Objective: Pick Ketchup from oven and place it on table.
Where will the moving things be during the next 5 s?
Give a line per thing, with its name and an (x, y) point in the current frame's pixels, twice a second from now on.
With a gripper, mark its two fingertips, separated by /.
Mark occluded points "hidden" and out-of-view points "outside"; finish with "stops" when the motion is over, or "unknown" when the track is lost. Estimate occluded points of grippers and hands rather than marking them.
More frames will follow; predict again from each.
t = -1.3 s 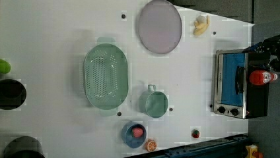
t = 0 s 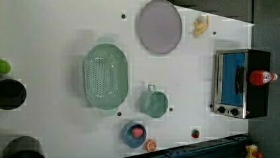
red ketchup bottle: (262, 77) (262, 77) (262, 77) (262, 78) (263, 78) (271, 75) (278, 71) (259, 61) (224, 68) (200, 81) (189, 82)
robot gripper: outside outside outside (268, 66)/(268, 87) (266, 70)/(266, 85) (273, 68)/(274, 82) outside (240, 56)/(254, 65) (216, 66)/(230, 77) (193, 79)/(204, 90) (185, 77)/(195, 89)

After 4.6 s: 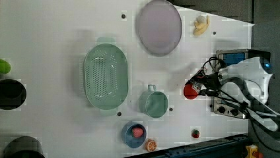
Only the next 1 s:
red ketchup bottle: (195, 85) (187, 80) (182, 76)
robot gripper: (188, 82)/(199, 93) (183, 75)/(193, 88) (196, 61)/(207, 76)

